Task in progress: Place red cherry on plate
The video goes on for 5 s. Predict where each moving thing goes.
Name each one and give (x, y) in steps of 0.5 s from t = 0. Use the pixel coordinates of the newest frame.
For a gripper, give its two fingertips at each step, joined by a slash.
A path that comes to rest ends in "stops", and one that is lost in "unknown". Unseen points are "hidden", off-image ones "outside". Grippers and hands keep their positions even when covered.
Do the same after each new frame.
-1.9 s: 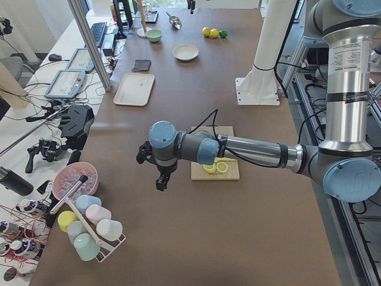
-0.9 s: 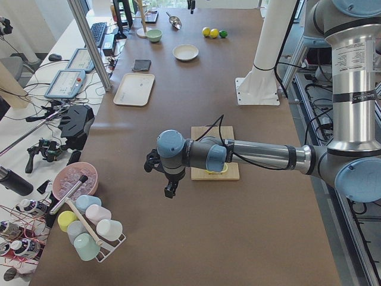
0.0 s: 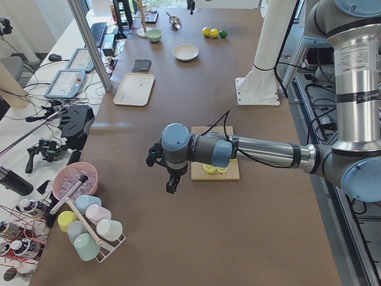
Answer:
cream round plate: (186, 52) (186, 52) (186, 52) (186, 52) (186, 52) (186, 52) (186, 52) (185, 54) (182, 56) (180, 60) (186, 74)
robot's left gripper: (174, 190)/(182, 171) (174, 189)/(183, 170) (173, 187)/(182, 168) (173, 187)/(182, 168) (174, 188)/(183, 169) (175, 187)/(182, 168) (177, 187)/(183, 168) (177, 188)/(183, 169) (177, 187)/(183, 168) (178, 179)/(183, 160) (192, 144)/(193, 127)
robot's right gripper: (191, 14)/(188, 9) (191, 12)/(188, 8) (190, 10)/(187, 5) (190, 10)/(188, 5) (189, 10)/(187, 5) (188, 14)/(185, 11) (184, 30)/(180, 27) (182, 44)/(180, 40) (183, 50)/(182, 48) (179, 52)/(179, 52) (185, 67)/(186, 67)

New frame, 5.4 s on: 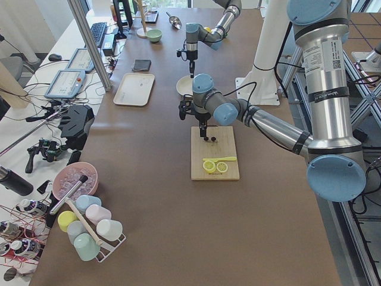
pair of dark red cherries: (210, 139) (210, 139) (210, 139) (210, 139) (210, 139) (210, 138) (209, 133) (204, 119) (198, 104) (196, 95) (196, 91)
robot's left gripper: (203, 136)/(204, 121) (208, 141)/(208, 128) (209, 142)/(210, 131) (209, 143)/(211, 131) (210, 143)/(212, 133) (211, 143)/(212, 136) (212, 140)/(212, 139) (211, 134)/(211, 132) (201, 107)/(202, 106) (195, 90)/(195, 89) (196, 86)/(196, 85)
robot's right gripper: (193, 78)/(193, 78) (194, 80)/(195, 80) (195, 78)/(195, 78) (193, 78)/(193, 78) (189, 71)/(191, 68) (187, 64)/(188, 60) (186, 63)/(188, 59) (183, 58)/(185, 55) (179, 43)/(180, 41) (180, 35)/(181, 32) (182, 33)/(182, 29)

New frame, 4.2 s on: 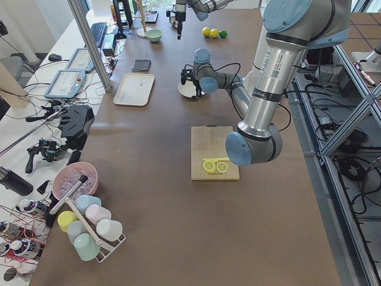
pair of dark red cherries: (196, 97) (196, 93) (196, 90) stops
robot's left gripper: (198, 97)/(198, 95) (195, 88)/(195, 87) (197, 86)/(198, 85) (198, 86)/(198, 85) (196, 88)/(196, 80) (188, 95)/(191, 85) (174, 118)/(181, 107) (169, 156)/(176, 141) (172, 176)/(178, 158) (174, 183)/(179, 165) (174, 184)/(181, 165)
robot's right gripper: (179, 40)/(180, 37) (181, 33)/(181, 30) (182, 32)/(182, 28) (183, 32)/(182, 28) (182, 31)/(182, 28) (181, 28)/(180, 24) (179, 19)/(178, 15) (178, 14)/(177, 10) (176, 10)/(176, 6) stops

